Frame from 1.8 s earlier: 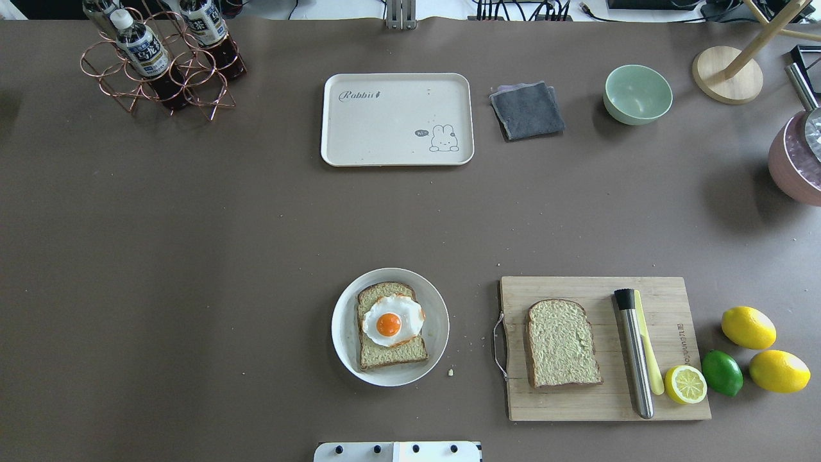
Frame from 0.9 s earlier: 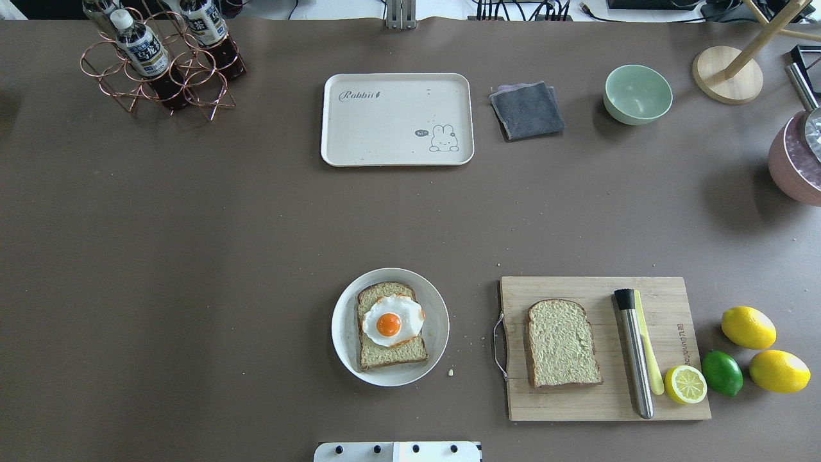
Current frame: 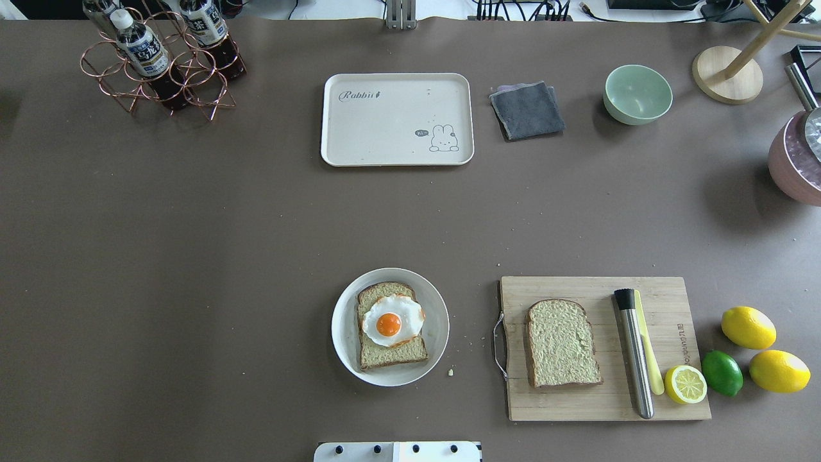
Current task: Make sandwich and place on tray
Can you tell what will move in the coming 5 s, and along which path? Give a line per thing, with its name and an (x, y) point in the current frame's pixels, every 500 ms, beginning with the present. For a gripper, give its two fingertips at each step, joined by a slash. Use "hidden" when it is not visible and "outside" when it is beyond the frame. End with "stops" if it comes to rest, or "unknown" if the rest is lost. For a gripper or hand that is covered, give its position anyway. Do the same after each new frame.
plain bread slice: (562, 344) (562, 344) (562, 344) (562, 344) (562, 344) (562, 344) (562, 344) (561, 344) (545, 340) (497, 332) (414, 327)
robot's right gripper: outside outside (730, 233)/(776, 232) (653, 268)/(698, 270) (590, 297)/(630, 299) (568, 321)/(601, 324) (568, 331)/(599, 333) (579, 333)/(591, 334) (576, 334)/(581, 335) (529, 323)/(532, 323) (437, 320)/(440, 321)

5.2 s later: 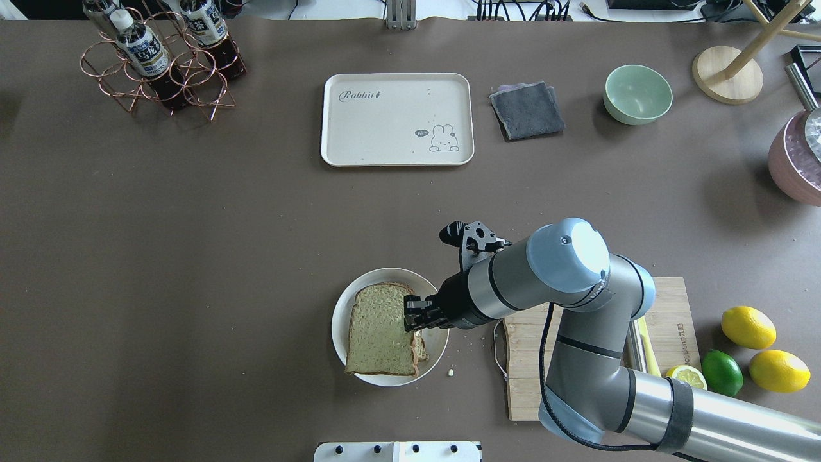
robot's left gripper: outside outside outside outside outside/(5, 238) (145, 269)/(188, 260) (249, 300)/(295, 292) (304, 326)/(341, 321) (323, 341)/(344, 339) stops
robot's right gripper: (415, 322)/(418, 323) (418, 319)/(421, 318) (421, 313)/(424, 313) (414, 306)/(444, 305) (464, 267)/(506, 271) (542, 227)/(585, 237) (638, 228)/(680, 231) (686, 234)/(729, 234) (708, 237)/(752, 236) stops

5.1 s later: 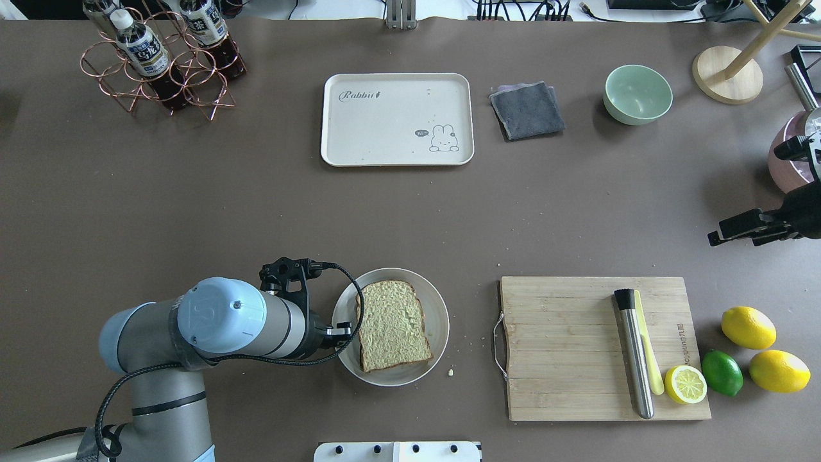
plain bread slice: (391, 326) (397, 322) (402, 318) (403, 279) (400, 215) (397, 151) (397, 116) (398, 106) stops
round white plate: (390, 327) (394, 322) (399, 318) (399, 278) (397, 216) (395, 154) (395, 119) (396, 109) stops
robot's left gripper: (327, 343)/(344, 341) (342, 342)/(343, 342) (346, 337)/(347, 337) (349, 295)/(350, 295) (344, 221)/(346, 220) (342, 155)/(343, 155) (350, 128)/(351, 127) (350, 120)/(351, 119) (333, 115)/(360, 108) (282, 138)/(320, 127) (205, 170)/(251, 169)
robot's right gripper: (713, 240)/(756, 239) (713, 240)/(756, 239) (712, 241)/(756, 240) (713, 241)/(757, 240) (714, 240)/(758, 239) (713, 239)/(756, 238) (713, 239)/(756, 238) (713, 240)/(757, 239) (710, 241)/(754, 238) (715, 234)/(758, 233) (764, 219)/(811, 213)

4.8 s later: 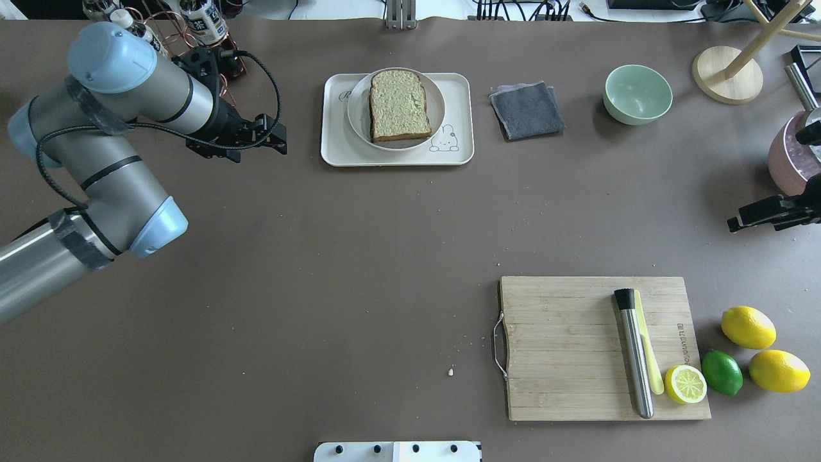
robot's left gripper: (239, 159)/(282, 152) (136, 177)/(184, 185) outside outside outside outside stops
robot's right gripper: (736, 226)/(781, 223) (816, 209)/outside outside outside outside outside outside outside stops

